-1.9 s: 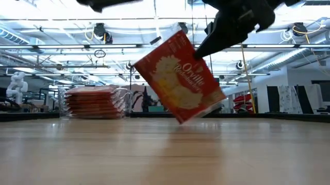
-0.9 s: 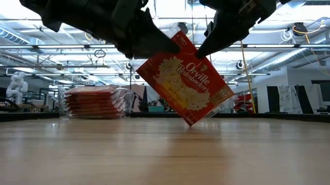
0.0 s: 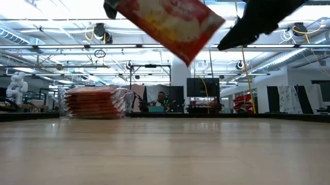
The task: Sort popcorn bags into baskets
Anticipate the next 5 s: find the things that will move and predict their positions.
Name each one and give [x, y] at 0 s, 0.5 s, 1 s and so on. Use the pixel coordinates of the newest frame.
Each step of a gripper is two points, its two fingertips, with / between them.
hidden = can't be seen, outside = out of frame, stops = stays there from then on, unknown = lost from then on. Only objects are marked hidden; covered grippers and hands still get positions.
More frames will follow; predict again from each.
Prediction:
red popcorn bag: [168, 21] [175, 0] [176, 2] [177, 13] [180, 43] [182, 53] [171, 53] [130, 48] [105, 52] [101, 64] [97, 77]
robot's left gripper: outside outside outside outside [174, 7]/outside [180, 41]/[182, 33] [177, 40]/[177, 40] [130, 34]/[129, 34] [102, 45]/[102, 45] [102, 58]/[101, 58] [100, 64]/[99, 64]
robot's right gripper: [220, 45]/[218, 49] outside/[205, 9] outside [201, 27]/[201, 27] [204, 41]/[204, 41] [206, 52]/[206, 52] [206, 51]/[206, 51] [208, 54]/[208, 61] [212, 48]/[211, 57] [217, 47]/[214, 57] [218, 48]/[215, 58]

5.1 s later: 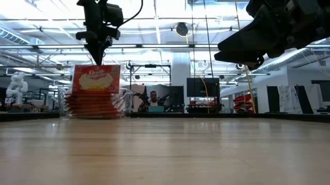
red popcorn bag: [96, 79] [94, 87] [94, 88] [92, 90] [91, 90] [89, 89] [68, 111] [60, 120] [67, 120] [77, 120] [74, 120]
robot's left gripper: [100, 65]/[98, 65] [93, 73]/[91, 74] [100, 74]/[99, 75] [98, 89]/[98, 90] [102, 91]/[102, 92] [102, 73]/[102, 74] [108, 57]/[109, 56] [72, 105]/[73, 105] [118, 88]/[119, 86] [116, 93]/[112, 95] [106, 124]/[95, 124]
robot's right gripper: [218, 48]/[215, 58] [218, 49]/[215, 59] [218, 50]/[215, 60] [219, 56]/[217, 64] [220, 56]/[217, 64] [220, 59]/[217, 66] [220, 59]/[217, 67] [220, 60]/[217, 67] [220, 60]/[218, 68] [222, 81]/[220, 87] [224, 91]/[220, 96]

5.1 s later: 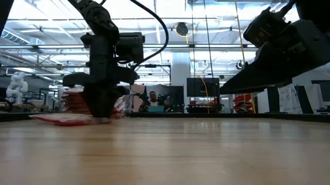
red popcorn bag: [71, 119] [95, 95] [139, 54] [160, 46] [159, 49] [155, 52] [150, 31] [137, 30] [109, 36] [93, 73] [97, 81]
robot's left gripper: [101, 127]/[93, 127] [126, 84]/[126, 85] [159, 21]/[159, 21] [174, 9]/[175, 9] [158, 9]/[161, 5] [137, 36]/[139, 27] [148, 44]/[150, 37] [126, 33]/[126, 32] [104, 35]/[104, 35] [88, 69]/[88, 69] [97, 77]/[96, 78]
robot's right gripper: [224, 89]/[220, 94] [215, 80]/[216, 88] [181, 20]/[189, 28] [170, 21]/[176, 32] [172, 36]/[173, 38] [162, 36]/[163, 36] [161, 14]/[161, 14] [161, 19]/[163, 24] [177, 55]/[179, 61] [198, 61]/[197, 67] [199, 59]/[198, 65]

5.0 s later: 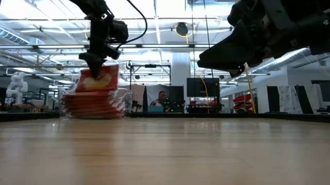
red popcorn bag: [97, 81] [98, 82] [97, 84] [95, 86] [90, 90] [68, 113] [54, 119] [58, 119] [81, 120] [96, 120] [106, 121]
robot's left gripper: [96, 77]/[95, 78] [99, 76]/[98, 77] [100, 78]/[98, 79] [99, 80]/[96, 84] [99, 79]/[97, 84] [95, 81]/[93, 84] [74, 86]/[72, 88] [60, 108]/[53, 112] [95, 115]/[95, 118] [86, 101]/[87, 104] [86, 123]/[89, 125]
robot's right gripper: [199, 59]/[198, 65] [199, 60]/[198, 66] [200, 60]/[199, 66] [201, 59]/[199, 65] [201, 59]/[199, 65] [201, 59]/[199, 65] [201, 60]/[200, 66] [186, 56]/[187, 63] [126, 76]/[133, 83] [132, 99]/[138, 101] [136, 110]/[146, 116]

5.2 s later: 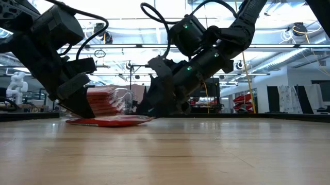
red popcorn bag: [109, 121] [109, 119] [103, 107] [100, 97] [102, 88] [110, 62] [121, 46] [124, 73] [124, 87] [123, 92] [121, 93]
robot's left gripper: [86, 124]/[89, 125] [94, 119]/[97, 120] [119, 52]/[120, 49] [115, 66]/[110, 52] [119, 83]/[114, 77] [125, 48]/[125, 48] [126, 31]/[127, 31] [124, 57]/[126, 57] [129, 68]/[132, 68] [122, 63]/[133, 62] [115, 65]/[121, 63]
robot's right gripper: [137, 112]/[146, 119] [139, 113]/[140, 114] [138, 87]/[138, 87] [131, 73]/[131, 73] [126, 60]/[126, 60] [158, 36]/[160, 37] [193, 56]/[195, 57] [193, 53]/[196, 55] [193, 52]/[196, 54] [193, 52]/[196, 54] [194, 55]/[196, 57]

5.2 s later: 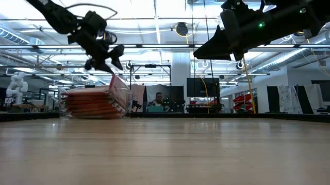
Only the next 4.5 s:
red popcorn bag: [120, 93] [122, 92] [124, 79] [122, 73] [125, 88] [126, 93] [126, 93] [126, 93] [125, 88] [123, 78]
robot's left gripper: [115, 71]/[123, 68] [123, 78]/[131, 74] [128, 61]/[128, 61] [123, 51]/[124, 51] [125, 66]/[127, 65] [130, 69]/[133, 69] [123, 62]/[127, 61] [117, 75]/[131, 73] [124, 73]/[125, 73] [123, 63]/[125, 62]

